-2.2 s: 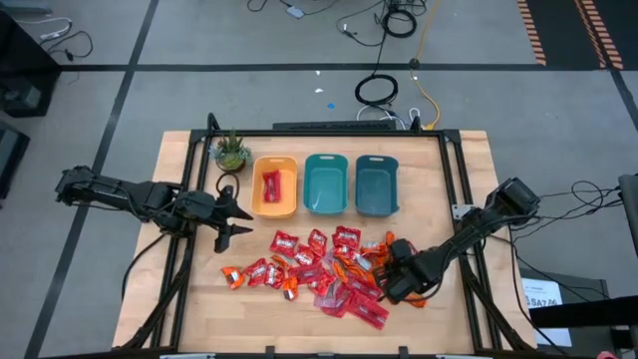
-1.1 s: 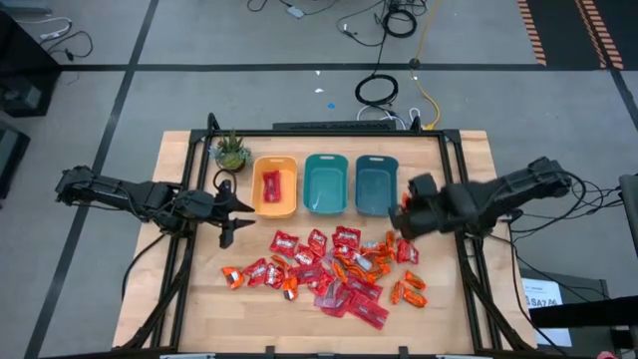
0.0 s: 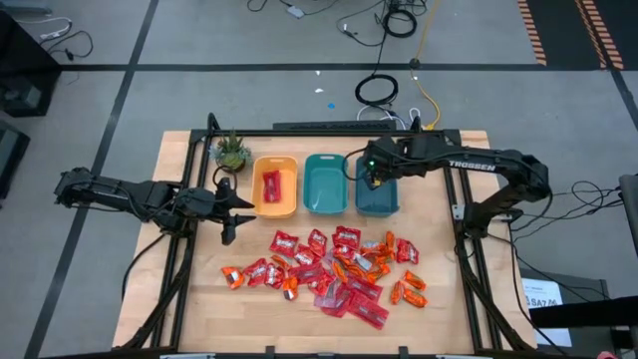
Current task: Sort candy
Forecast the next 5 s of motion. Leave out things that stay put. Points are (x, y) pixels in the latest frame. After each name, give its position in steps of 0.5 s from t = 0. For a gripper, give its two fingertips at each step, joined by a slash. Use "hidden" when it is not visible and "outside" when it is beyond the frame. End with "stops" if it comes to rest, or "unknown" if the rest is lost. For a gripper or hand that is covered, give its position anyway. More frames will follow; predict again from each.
red Skittles packet: (406, 251) (406, 251) (406, 251) (406, 251) (406, 251) hidden (397, 217) (363, 188) (342, 191) (328, 194) (326, 194)
robot's right gripper: (383, 167)/(389, 163) (394, 180)/(403, 176) (402, 219)/(411, 216) (406, 239)/(415, 238) (404, 251)/(412, 249) (412, 250)/(413, 250) (407, 219)/(407, 219) (352, 176)/(352, 176) (330, 175)/(330, 174) (328, 172)/(334, 165) (368, 162)/(378, 154)

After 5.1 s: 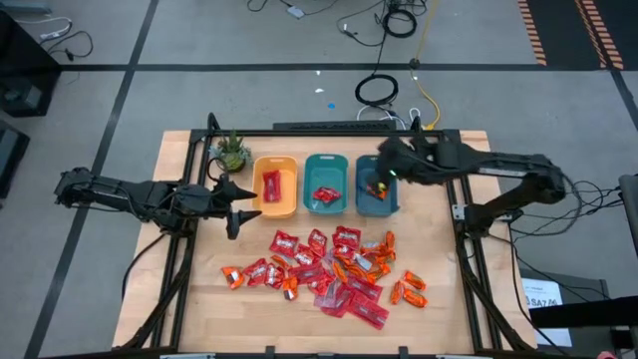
long red candy packet: (307, 273) (307, 273) (307, 273) (308, 273) (308, 273) (309, 273) hidden (277, 183) (280, 167) (282, 179) (283, 186)
robot's left gripper: (258, 196)/(262, 212) (273, 211)/(276, 228) (301, 224)/(305, 243) (315, 252)/(319, 271) (308, 259)/(314, 276) (310, 269)/(311, 273) (303, 252)/(303, 252) (273, 183)/(274, 183) (277, 165)/(278, 165) (274, 165)/(280, 167) (288, 178)/(296, 182)
robot's right gripper: (379, 166)/(389, 159) (397, 217)/(407, 212) (410, 233)/(418, 226) (413, 242)/(420, 233) (415, 247)/(421, 237) (415, 247)/(420, 237) (413, 245)/(419, 235) (406, 240)/(413, 232) (398, 240)/(406, 234) (395, 237)/(403, 232) (394, 242)/(403, 236)

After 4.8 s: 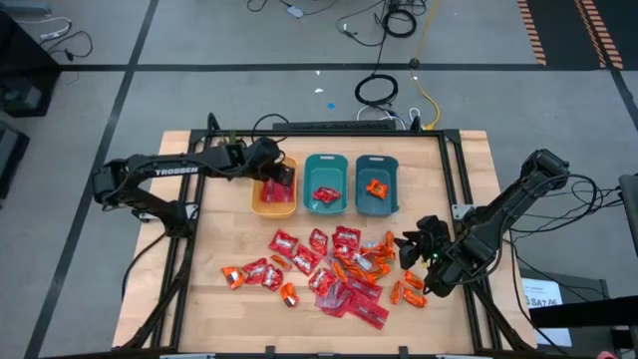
red Skittles packet: (305, 259) (305, 259) (305, 259) (305, 259) (305, 259) (335, 203) (332, 180) (328, 170) (326, 174) stops
robot's left gripper: (281, 171)/(289, 174) (294, 198)/(300, 204) (298, 229)/(301, 239) (305, 254)/(304, 264) (308, 258)/(308, 259) (326, 233)/(326, 233) (329, 173)/(329, 174) (324, 154)/(328, 161) (320, 161)/(324, 169) (316, 194)/(319, 203) (314, 216)/(318, 225)
robot's right gripper: (394, 238)/(403, 233) (394, 244)/(402, 237) (394, 245)/(402, 237) (394, 246)/(401, 238) (395, 248)/(402, 240) (395, 248)/(403, 239) (395, 247)/(403, 240) (395, 246)/(403, 240) (397, 252)/(404, 242) (412, 265)/(418, 256) (416, 279)/(421, 269)

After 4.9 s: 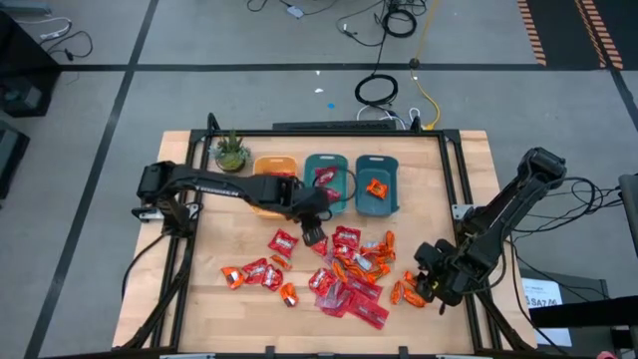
orange wrapped candy: (415, 280) (415, 280) (414, 279) (410, 271) (392, 229) (377, 193) (368, 194) (365, 203) stops
robot's left gripper: (316, 213)/(319, 223) (297, 224)/(303, 234) (296, 241)/(301, 251) (291, 245)/(294, 255) (272, 236)/(273, 245) (265, 228)/(266, 237) stops
robot's right gripper: (414, 279)/(419, 269) (415, 285)/(419, 274) (412, 282)/(416, 273) (412, 275)/(413, 274) (396, 236)/(396, 236) (378, 191)/(379, 190) (375, 185)/(385, 179) (379, 204)/(390, 196) (382, 209)/(394, 202) (393, 252)/(404, 243) (415, 294)/(423, 282)

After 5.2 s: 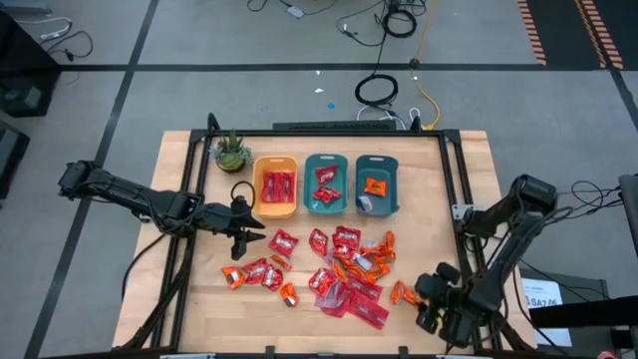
orange wrapped candy: (415, 298) hidden (423, 271) (398, 213) (376, 181) (379, 177) stops
robot's left gripper: (265, 228)/(266, 237) (267, 228)/(267, 237) (267, 228)/(267, 237) (269, 227)/(269, 236) (269, 224)/(270, 233) (269, 224)/(270, 233) (269, 224)/(270, 233) (270, 222)/(271, 232) (269, 222)/(271, 236) (277, 225)/(281, 239) (285, 231)/(290, 245)
robot's right gripper: (413, 303)/(419, 289) (414, 307)/(419, 297) (424, 275)/(425, 274) (395, 213)/(396, 212) (381, 178)/(383, 177) (378, 170)/(386, 165) (379, 174)/(390, 168) (385, 186)/(396, 178) (400, 201)/(412, 193) (402, 228)/(413, 220) (408, 252)/(418, 243)

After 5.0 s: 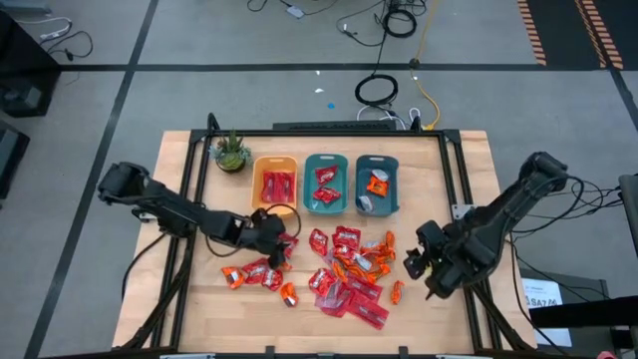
red Skittles packet: (283, 242) (283, 242) (294, 235) (321, 207) (327, 174) (330, 184) stops
robot's left gripper: (285, 231)/(290, 245) (282, 236)/(288, 247) (297, 245)/(297, 246) (324, 195)/(325, 195) (322, 160)/(323, 161) (324, 164)/(330, 170) (301, 173)/(308, 178) (272, 205)/(281, 210) (280, 241)/(286, 251) (282, 251)/(283, 262) (285, 254)/(284, 263)
robot's right gripper: (408, 252)/(418, 243) (414, 266)/(425, 257) (418, 272)/(428, 263) (412, 268)/(421, 259) (411, 268)/(421, 260) (410, 266)/(420, 259) (409, 269)/(419, 262) (409, 271)/(418, 261) stops

